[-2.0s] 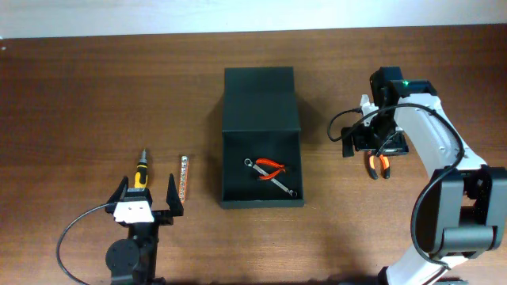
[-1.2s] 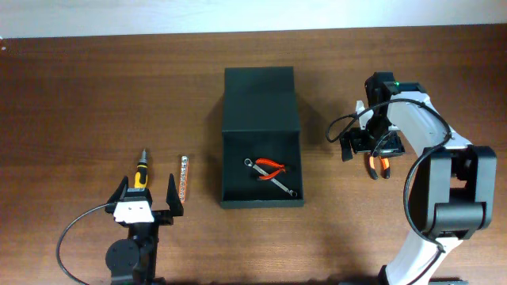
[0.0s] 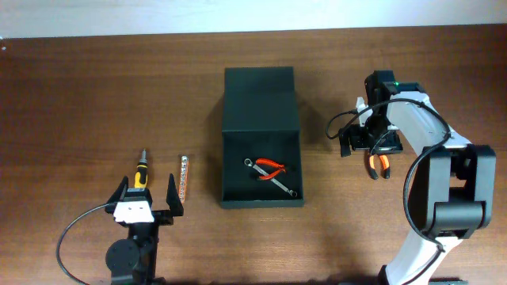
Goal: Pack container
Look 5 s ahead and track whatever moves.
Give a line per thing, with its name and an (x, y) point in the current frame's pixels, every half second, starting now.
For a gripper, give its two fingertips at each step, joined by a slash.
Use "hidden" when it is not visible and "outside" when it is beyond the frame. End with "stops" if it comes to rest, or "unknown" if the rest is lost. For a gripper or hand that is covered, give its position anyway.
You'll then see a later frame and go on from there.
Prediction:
orange-handled needle-nose pliers: (379, 152) (379, 152) (379, 152) (379, 152) (378, 152) (374, 151) (371, 150) (373, 139) (376, 126) (347, 132) (309, 142)
robot's right gripper: (344, 155)/(378, 153) (344, 154)/(378, 152) (344, 157)/(378, 155) (343, 160)/(378, 159) (343, 164)/(378, 163) (347, 163)/(375, 162) (356, 161)/(365, 161) (359, 161)/(361, 161) (363, 149)/(363, 149) (335, 122)/(335, 122) (265, 154)/(266, 154)

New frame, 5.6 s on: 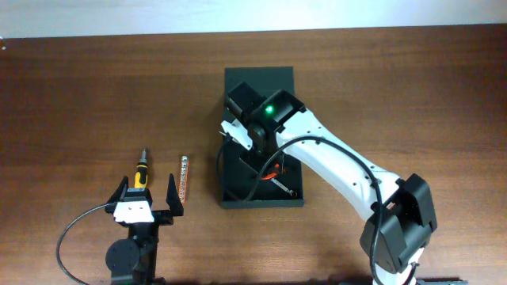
orange-handled needle-nose pliers: (263, 154) (264, 172) (265, 176) (267, 169) stops
robot's left gripper: (128, 178)/(170, 176) (128, 178)/(170, 176) (128, 178)/(170, 176) (128, 178)/(170, 176) (128, 178)/(170, 176) (128, 178)/(170, 176) (128, 178)/(170, 176) (128, 178)/(170, 175) (138, 172)/(181, 176) (126, 154)/(174, 163) (134, 162)/(175, 163)
robot's right gripper: (261, 165)/(261, 165) (268, 181)/(269, 181) (268, 187)/(268, 187) (271, 181)/(274, 178) (266, 184)/(283, 169) (245, 145)/(274, 122) (357, 91)/(405, 83) (424, 86)/(471, 98) (407, 114)/(448, 126) stops

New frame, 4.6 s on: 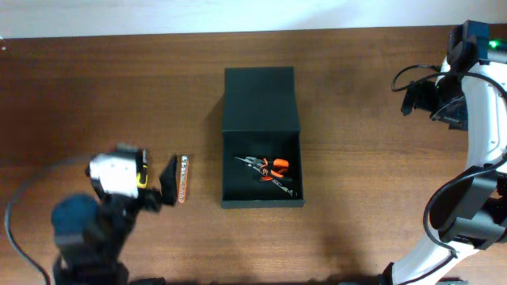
robot's left gripper: (124, 144)/(173, 153) (133, 165)/(173, 165) (128, 168)/(167, 163) (119, 168)/(158, 161) (118, 156)/(157, 154) (119, 169)/(155, 165) (121, 173)/(157, 169) (120, 176)/(156, 171) (122, 179)/(158, 173) (122, 178)/(158, 172) (121, 174)/(157, 169)

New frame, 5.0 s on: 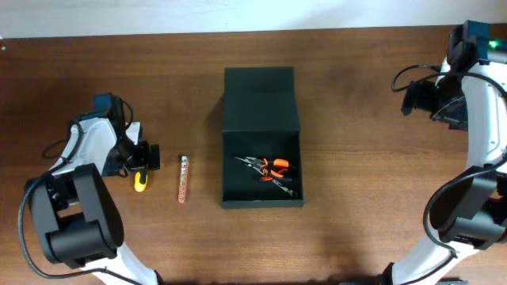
yellow and black screwdriver: (142, 170) (142, 170) (142, 170) (142, 170) (142, 170) (142, 171) (141, 172) (145, 163) (162, 122) (188, 108) (227, 135)
robot's left gripper: (121, 174)/(157, 169) (121, 173)/(157, 168) (125, 177)/(160, 172) (125, 177)/(160, 172) (131, 175)/(155, 172) (138, 174)/(149, 172) (139, 174)/(147, 172) (141, 175)/(149, 174) (137, 128)/(146, 127) (218, 102)/(226, 105) (258, 144)/(265, 149)

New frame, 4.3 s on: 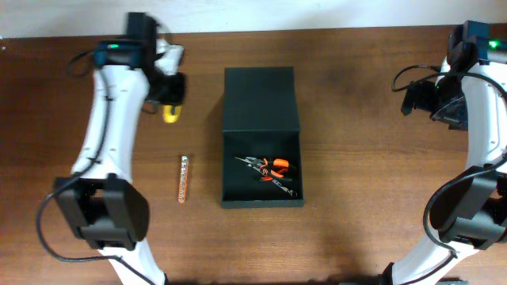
yellow and black screwdriver: (172, 97) (211, 124) (250, 151) (256, 167) (253, 176) (246, 177) stops
robot's left gripper: (179, 97)/(187, 98) (255, 131)/(263, 135) (257, 149)/(264, 154) (256, 161)/(263, 165) (250, 174)/(257, 179) (249, 166)/(264, 177) (240, 103)/(273, 119) (182, 123)/(224, 132) (159, 139)/(202, 142) (155, 153)/(198, 152) (167, 168)/(206, 166)

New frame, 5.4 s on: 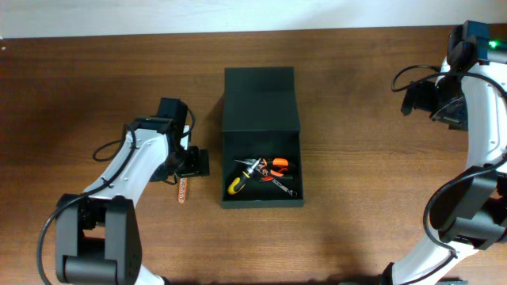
orange bit holder strip: (183, 179) (183, 179) (183, 179) (183, 179) (183, 179) (183, 179) (184, 174) (185, 166) (186, 158) (214, 148) (260, 137)
robot's left gripper: (168, 177)/(204, 173) (166, 173)/(202, 170) (165, 182)/(201, 178) (169, 182)/(204, 177) (169, 183)/(204, 179) (169, 184)/(204, 180) (176, 183)/(197, 180) (183, 181)/(189, 180) (185, 178)/(189, 178) (191, 124)/(196, 125) (258, 137)/(262, 140)

